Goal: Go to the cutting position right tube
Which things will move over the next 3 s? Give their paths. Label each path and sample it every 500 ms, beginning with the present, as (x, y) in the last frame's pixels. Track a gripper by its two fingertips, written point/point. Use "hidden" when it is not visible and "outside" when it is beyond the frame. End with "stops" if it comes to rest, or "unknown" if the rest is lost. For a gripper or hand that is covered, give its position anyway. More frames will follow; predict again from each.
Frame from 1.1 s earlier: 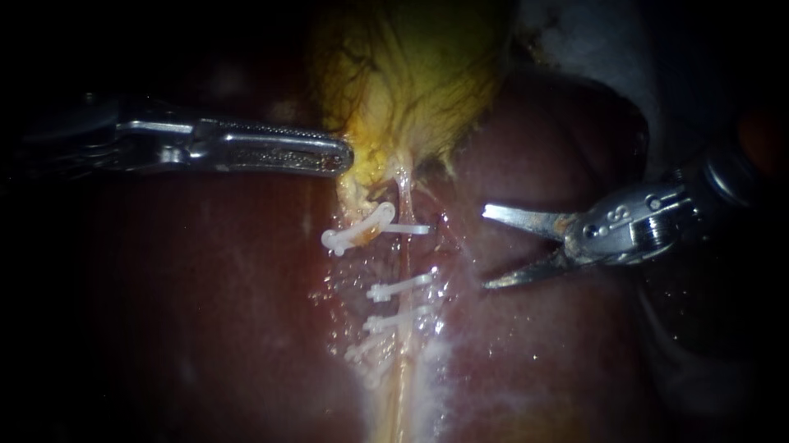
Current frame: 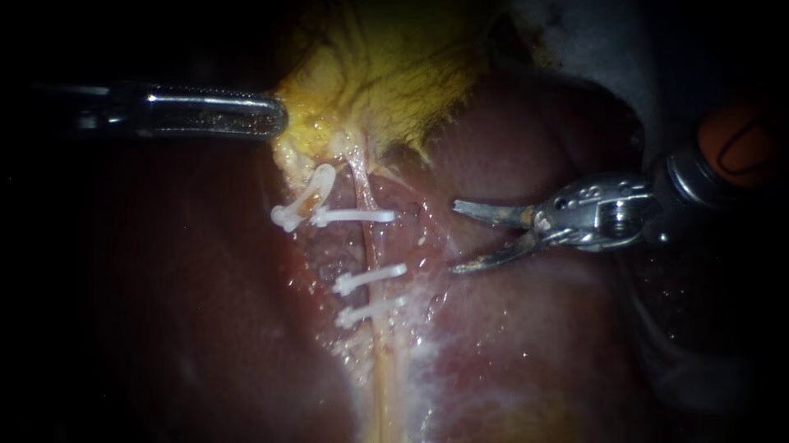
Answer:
right gripper: (455, 206)/(449, 271) (429, 217)/(434, 268) (399, 222)/(400, 273) (376, 224)/(372, 268) (359, 224)/(351, 255) (304, 257)/(335, 296) (281, 253)/(316, 294)

